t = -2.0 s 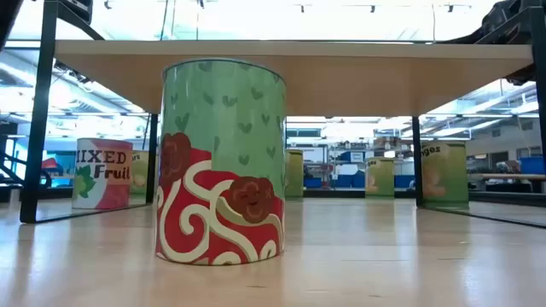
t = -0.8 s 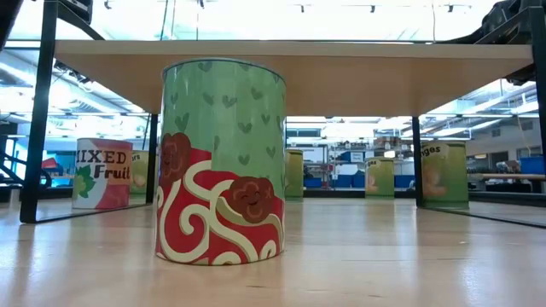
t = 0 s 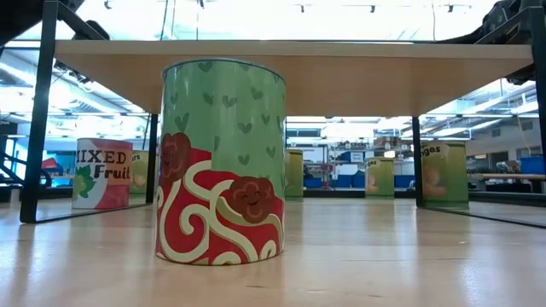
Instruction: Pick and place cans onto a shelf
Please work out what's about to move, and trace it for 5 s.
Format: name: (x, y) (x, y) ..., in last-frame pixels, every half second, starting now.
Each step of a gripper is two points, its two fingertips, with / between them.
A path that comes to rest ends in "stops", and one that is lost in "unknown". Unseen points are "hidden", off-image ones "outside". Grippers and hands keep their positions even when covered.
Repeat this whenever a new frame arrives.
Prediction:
mixed fruit can: (102, 174) (102, 174) (102, 174) (102, 174) (102, 174) (99, 174) (94, 170) (63, 148) (44, 75) (109, 3) (170, 22)
left gripper: (102, 51)/(113, 51) (105, 35)/(113, 35) (74, 50)/(88, 54) (56, 85)/(87, 97) (75, 128)/(106, 139) (94, 144)/(120, 151) (92, 141)/(120, 148) (66, 118)/(95, 128) (32, 94)/(65, 107) outside outside
right gripper: (432, 44)/(444, 49) (426, 42)/(440, 49) (426, 42)/(440, 49) (426, 42)/(440, 49) (426, 42)/(440, 49) (426, 42)/(440, 49) (426, 42)/(440, 49) (426, 42)/(440, 49) (426, 42)/(440, 49) (425, 41)/(440, 48) (432, 26)/(448, 31)

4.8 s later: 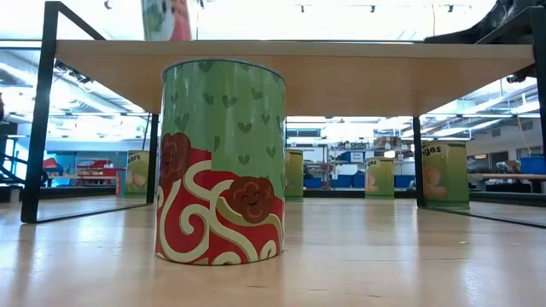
mixed fruit can: (165, 7) (179, 46) (183, 55) (185, 57) (185, 58) (185, 58) (185, 58) (185, 58) (185, 58) (185, 58) hidden
green and red spaghetti can: (222, 162) (222, 162) (222, 162) (222, 162) (222, 162) (222, 162) (222, 162) (222, 162) (223, 162) (228, 161) (222, 135)
left gripper: outside (182, 26)/(199, 32) outside outside outside outside outside (136, 81)/(259, 25) (167, 118)/(295, 79) (166, 127)/(308, 115) (158, 81)/(284, 84)
right gripper: (424, 39)/(440, 46) (445, 7)/(461, 8) (447, 0)/(465, 0) (444, 1)/(465, 0) (443, 1)/(469, 0) (444, 0)/(475, 0) (444, 0)/(476, 0) (444, 0)/(476, 0) (438, 3)/(462, 0) (438, 3)/(462, 0) (437, 5)/(456, 0)

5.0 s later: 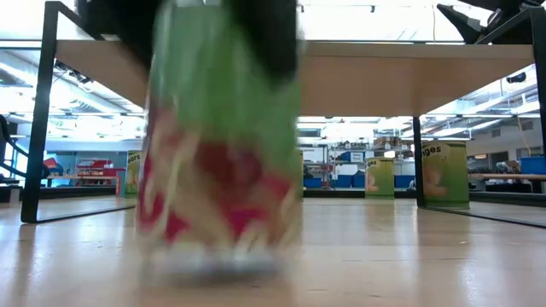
green and red spaghetti can: (222, 135) hidden hidden hidden hidden (169, 2) (143, 1) (140, 0) (139, 0) (142, 3) (143, 6)
right gripper: (437, 5)/(456, 0) (439, 2)/(461, 0) (440, 1)/(464, 0) (436, 4)/(458, 0) (434, 2)/(455, 0) (431, 0)/(452, 0) (431, 0)/(452, 0) (428, 0)/(450, 0) (425, 0)/(448, 0) (422, 0)/(444, 0) (418, 0)/(439, 0)

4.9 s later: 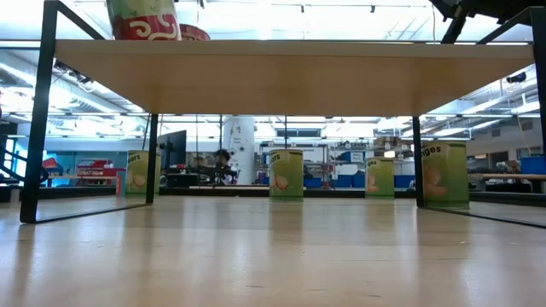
green and red spaghetti can: (142, 6) (144, 6) (145, 4) (145, 0) (146, 0) (148, 7) (149, 17) (155, 30) stops
left gripper: outside outside outside outside outside outside (120, 5)/(183, 14) (124, 15)/(189, 24) outside outside outside
right gripper: (418, 0)/(439, 0) (418, 0)/(439, 0) (418, 0)/(439, 0) (418, 0)/(439, 0) (418, 0)/(439, 0) (416, 0)/(438, 0) (414, 0)/(437, 0) (412, 1)/(432, 1) (406, 5)/(412, 4) (414, 10)/(420, 8) (445, 35)/(452, 33)

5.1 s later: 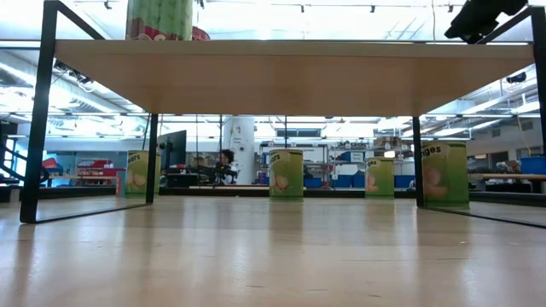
green oranges can: (444, 175) (444, 175) (444, 175) (444, 175) (444, 175) (449, 173) (454, 137) (423, 99) (368, 74) (313, 49) (291, 40)
right gripper: (444, 35)/(451, 33) (444, 35)/(451, 33) (456, 37)/(467, 42) (438, 101)/(463, 99) (427, 145)/(458, 141) (426, 151)/(458, 150) (431, 116)/(461, 115) (403, 75)/(430, 73) (350, 46)/(375, 45) (297, 17)/(321, 16) (293, 15)/(316, 8)

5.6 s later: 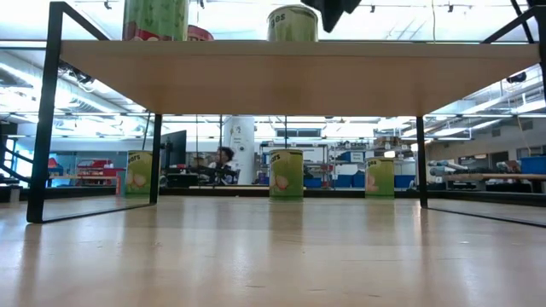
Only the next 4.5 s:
green oranges can: (293, 42) (276, 42) (259, 41) (259, 43) stops
right gripper: (328, 32)/(350, 13) (288, 26)/(303, 32) outside (259, 19)/(328, 19) (271, 19)/(335, 18) (315, 19)/(372, 7) (358, 36)/(386, 28) (371, 73)/(382, 71) (370, 116)/(384, 114) (370, 159)/(385, 156)

